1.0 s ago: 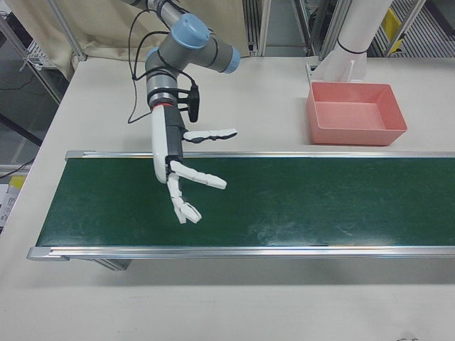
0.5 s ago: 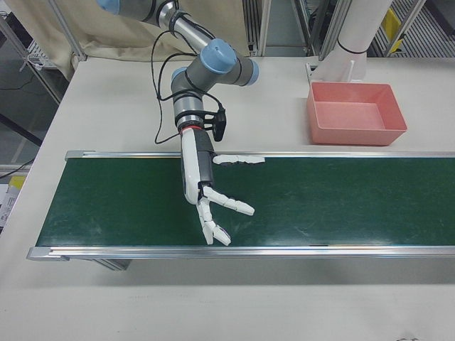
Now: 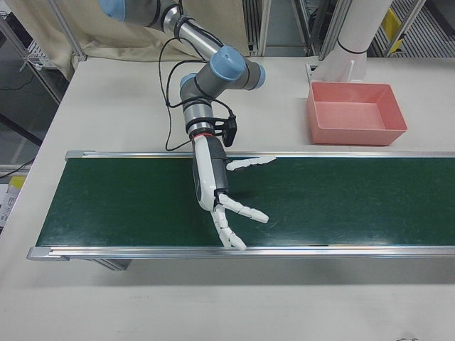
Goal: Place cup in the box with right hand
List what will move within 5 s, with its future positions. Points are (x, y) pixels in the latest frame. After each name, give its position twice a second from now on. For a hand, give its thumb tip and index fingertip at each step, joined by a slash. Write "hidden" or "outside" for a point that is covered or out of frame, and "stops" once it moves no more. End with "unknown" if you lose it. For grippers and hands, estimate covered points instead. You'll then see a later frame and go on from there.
blue plastic cup: hidden hidden hidden hidden hidden (432, 190) (391, 190) (349, 190) (312, 189) (277, 187) (278, 167)
five-fingered robot hand: (275, 158)/(267, 220) (285, 158)/(280, 215) (290, 158)/(286, 214) (289, 158)/(285, 217) (291, 161)/(286, 217) (292, 162)/(288, 216) (294, 161)/(292, 216) (295, 160)/(295, 215) (290, 167)/(289, 215) (282, 177)/(280, 214) (293, 161)/(296, 192)

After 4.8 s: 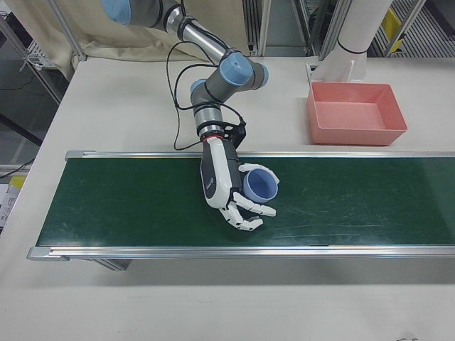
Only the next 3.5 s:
blue plastic cup: (259, 186) (298, 147) (336, 109) (361, 83) (358, 85) (353, 90) (331, 117) (334, 119)
five-fingered robot hand: (278, 182)/(275, 213) (309, 139)/(317, 170) (339, 97)/(359, 128) (361, 67)/(387, 99) (363, 66)/(383, 100) (365, 63)/(380, 101) (365, 52)/(385, 98) (360, 43)/(381, 87)

